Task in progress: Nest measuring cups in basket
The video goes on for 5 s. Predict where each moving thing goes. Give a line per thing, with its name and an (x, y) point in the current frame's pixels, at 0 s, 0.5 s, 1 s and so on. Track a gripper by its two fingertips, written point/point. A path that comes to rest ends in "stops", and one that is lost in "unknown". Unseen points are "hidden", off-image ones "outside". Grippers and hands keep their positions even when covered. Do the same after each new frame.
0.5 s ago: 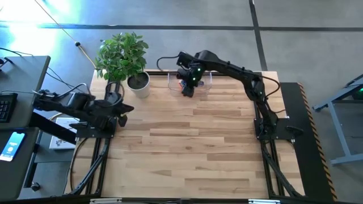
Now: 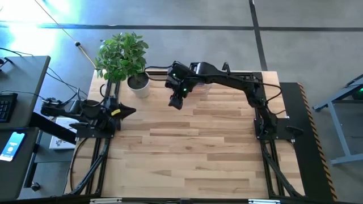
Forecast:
robot's left gripper: (136, 110)/(136, 111) (140, 120)/(139, 120) (141, 123)/(141, 123) (141, 120)/(141, 120) (141, 115)/(141, 116) stops
robot's right gripper: (170, 105)/(172, 101) (166, 93)/(168, 87) (194, 80)/(199, 74) (221, 81)/(226, 75) (239, 94)/(242, 88) (238, 106)/(240, 101) (231, 115)/(231, 110) (228, 121)/(228, 116) stops

